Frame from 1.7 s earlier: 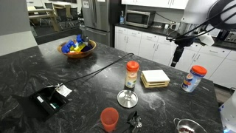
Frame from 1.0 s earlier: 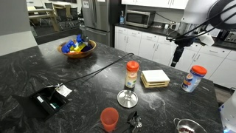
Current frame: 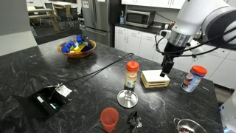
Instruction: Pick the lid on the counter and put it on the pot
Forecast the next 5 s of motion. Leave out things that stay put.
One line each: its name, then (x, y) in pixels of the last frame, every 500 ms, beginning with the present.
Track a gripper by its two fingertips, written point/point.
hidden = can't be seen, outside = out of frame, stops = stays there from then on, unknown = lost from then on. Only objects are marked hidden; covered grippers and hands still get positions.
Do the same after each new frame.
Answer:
gripper: (162, 66)/(162, 76) (160, 70)/(161, 81) (148, 82)/(148, 96) (136, 88)/(135, 102) (134, 91)/(135, 105) (134, 89)/(135, 103) (128, 90)/(130, 102) (126, 90)/(129, 102) (126, 91)/(129, 103) (127, 92)/(131, 104) (128, 95)/(130, 103)

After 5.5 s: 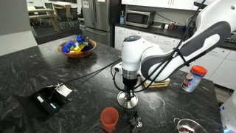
silver metal lid: (128, 99) (129, 93) (134, 87) (150, 85) (164, 91) (167, 94) (173, 100) (188, 111) (196, 116) (198, 121) (200, 129)
gripper: (129, 98)/(129, 99) (128, 95)/(128, 96) (135, 85)/(135, 86) (151, 84)/(151, 84) (165, 89)/(166, 90) (169, 93)/(169, 94) (170, 96)/(170, 96) (189, 106)/(190, 107) (196, 113)/(197, 114) (198, 118)/(199, 119) (202, 129)/(203, 130)

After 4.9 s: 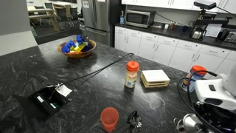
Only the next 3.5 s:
silver metal lid: (200, 129) (197, 132) (194, 132) (193, 131) stops
gripper: (202, 128)/(203, 129) outside (197, 132)/outside (196, 132)/(197, 132) (193, 129)/outside (190, 126)/outside stops

